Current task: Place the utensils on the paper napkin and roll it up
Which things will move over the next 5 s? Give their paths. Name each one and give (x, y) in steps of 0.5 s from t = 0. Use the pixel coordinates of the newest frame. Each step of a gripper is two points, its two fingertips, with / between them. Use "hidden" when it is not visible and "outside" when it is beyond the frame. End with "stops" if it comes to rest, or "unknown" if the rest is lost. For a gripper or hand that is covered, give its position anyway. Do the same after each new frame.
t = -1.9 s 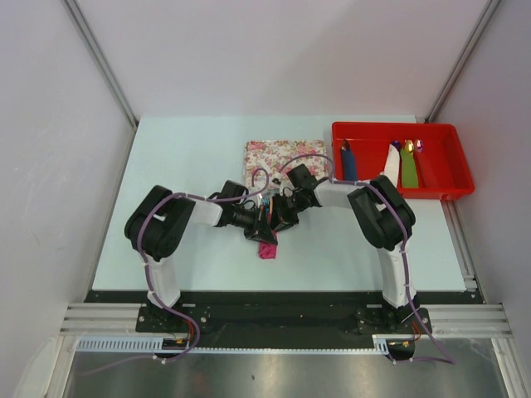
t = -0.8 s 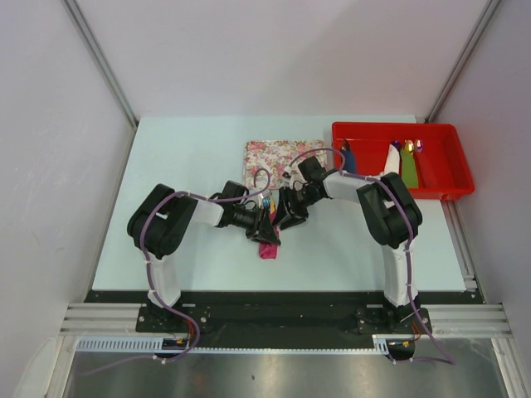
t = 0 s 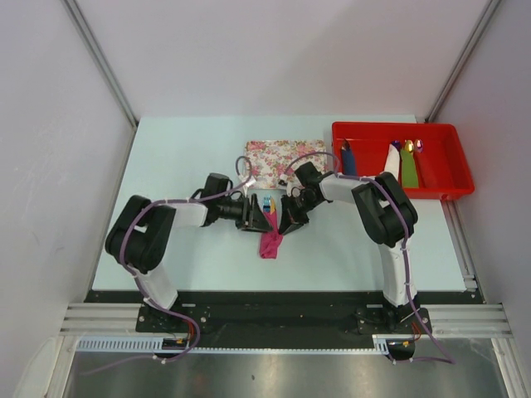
left gripper: (272, 230)/(268, 223) (273, 243)/(269, 236) (274, 247)/(270, 240) (275, 249)/(270, 241) (274, 238)/(270, 230) (276, 250)/(274, 243) (278, 258)/(276, 250) (279, 260)/(276, 251) (278, 259)/(275, 251) (275, 254)/(272, 246) (275, 251)/(271, 244)
right gripper: (282, 235)/(279, 232) (282, 235)/(279, 232) (280, 230)/(276, 227) (276, 223)/(273, 220) (278, 223)/(275, 221) (278, 223)/(275, 221) (278, 223)/(275, 221) (281, 224)/(273, 222) (280, 229)/(276, 226) (280, 229)/(275, 225) (281, 228)/(272, 224)

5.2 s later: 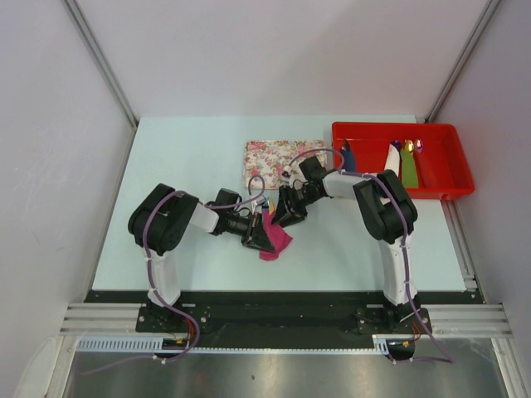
pink napkin roll with utensils: (272, 233) (272, 233) (272, 232) (269, 226) (265, 217) (261, 191) (260, 197) (256, 213) (256, 216) (257, 215) (256, 208)
left gripper: (275, 250)/(270, 243) (275, 250)/(270, 242) (269, 233)/(266, 227) (252, 204)/(248, 199) (235, 184)/(230, 178) (234, 191)/(222, 176) (238, 210)/(232, 187) (249, 228)/(238, 202) (253, 224)/(241, 206) (257, 214)/(250, 207) (256, 206)/(250, 200)
right gripper: (281, 227)/(271, 223) (278, 226)/(272, 223) (275, 225)/(272, 222) (272, 219)/(269, 216) (268, 209)/(265, 207) (262, 185)/(260, 183) (261, 192)/(258, 190) (256, 209)/(254, 206) (255, 213)/(252, 210) (257, 209)/(254, 206) (264, 212)/(263, 202)

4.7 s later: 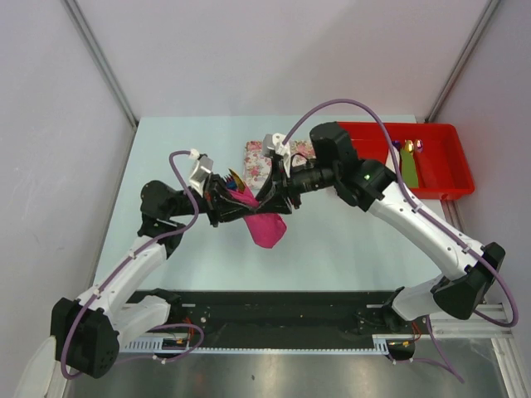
pink napkin roll with utensils: (257, 215) (256, 204) (253, 195) (252, 188) (252, 180) (251, 176) (248, 169) (245, 160) (242, 158) (241, 162) (243, 166)
left gripper: (256, 211)/(251, 206) (255, 202)/(250, 196) (255, 195)/(250, 189) (254, 188)/(249, 183) (252, 178)/(247, 173) (251, 175)/(246, 170) (248, 167)/(243, 163) (246, 158)/(242, 153) (250, 158)/(246, 153) (252, 163)/(247, 158) (254, 167)/(249, 162)
right gripper: (256, 211)/(256, 198) (268, 212)/(267, 205) (274, 210)/(272, 207) (274, 210)/(275, 202) (277, 213)/(283, 197) (273, 207)/(280, 193) (273, 194)/(281, 180) (269, 180)/(281, 163) (254, 188)/(265, 167) (253, 191)/(262, 169) (252, 193)/(262, 174)

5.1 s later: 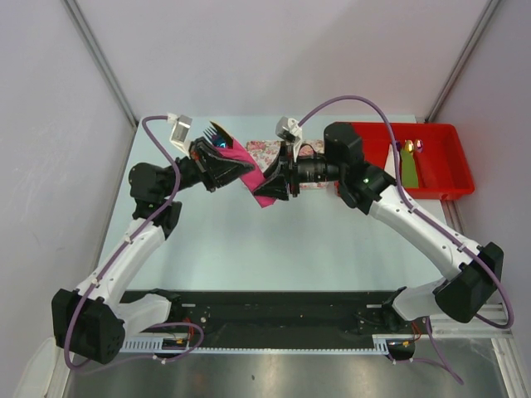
pink napkin roll with utensils: (244, 167) (246, 161) (245, 151) (243, 153) (242, 152) (236, 147) (235, 144) (235, 143) (235, 143) (237, 142) (240, 141)
left gripper: (255, 167)/(250, 163) (251, 176)/(237, 158) (252, 173)/(241, 159) (254, 166)/(246, 159) (255, 164)/(250, 159) (250, 157)/(245, 153) (249, 155)/(245, 150) (249, 154)/(245, 150) (250, 154)/(245, 150) stops
right gripper: (252, 193)/(262, 176) (254, 187)/(256, 182) (251, 180)/(253, 175) (249, 182)/(251, 177) (250, 182)/(253, 175) (255, 178)/(259, 165) (264, 173)/(267, 167) (263, 173)/(265, 168) (262, 174)/(265, 169) (265, 177)/(267, 171) (264, 149)/(269, 136)

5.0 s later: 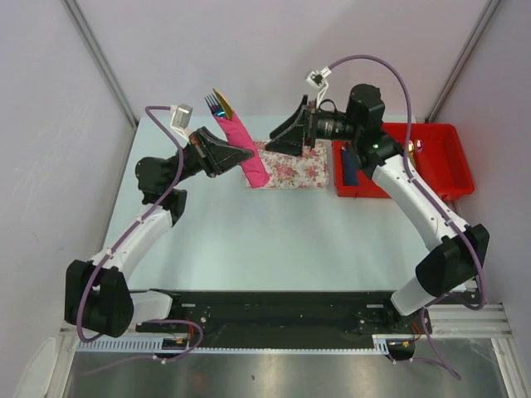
pink napkin roll with utensils: (240, 141) (241, 141) (242, 141) (243, 140) (243, 140) (243, 140) (243, 139) (242, 139) (241, 138) (242, 139) (253, 133)
right gripper: (265, 148)/(270, 135) (259, 158)/(263, 147) (254, 167)/(257, 159) (249, 174)/(252, 169) (250, 172)/(257, 158) (244, 169)/(257, 148) (242, 175)/(246, 166) (244, 179)/(248, 171) (251, 167)/(255, 162) (249, 167)/(253, 162) (256, 159)/(259, 155)

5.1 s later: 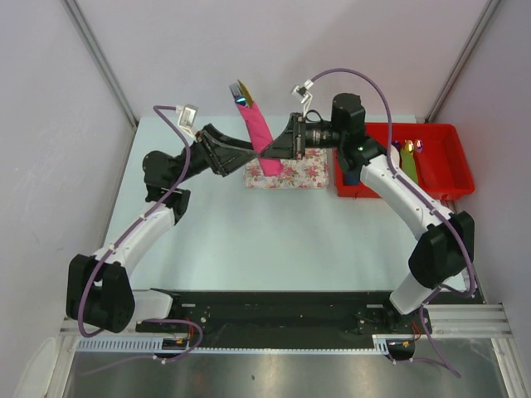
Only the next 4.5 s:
pink napkin roll with utensils: (258, 130) (349, 124) (375, 149) (370, 152) (364, 153) (361, 163) stops
left gripper: (258, 155)/(253, 144) (258, 159)/(251, 148) (260, 162)/(251, 152) (264, 160)/(256, 155) (265, 159)/(258, 154) (264, 157)/(257, 152) (264, 156)/(258, 151) (265, 155)/(258, 151) (264, 154)/(258, 149) (255, 140)/(250, 135)
right gripper: (260, 156)/(262, 152) (343, 143)/(345, 139) (370, 162)/(372, 159) (365, 165)/(368, 162) (360, 167)/(362, 164) (357, 178)/(359, 175) (354, 178)/(358, 172) (355, 174)/(360, 167) (372, 176)/(357, 166) (384, 155)/(365, 146)

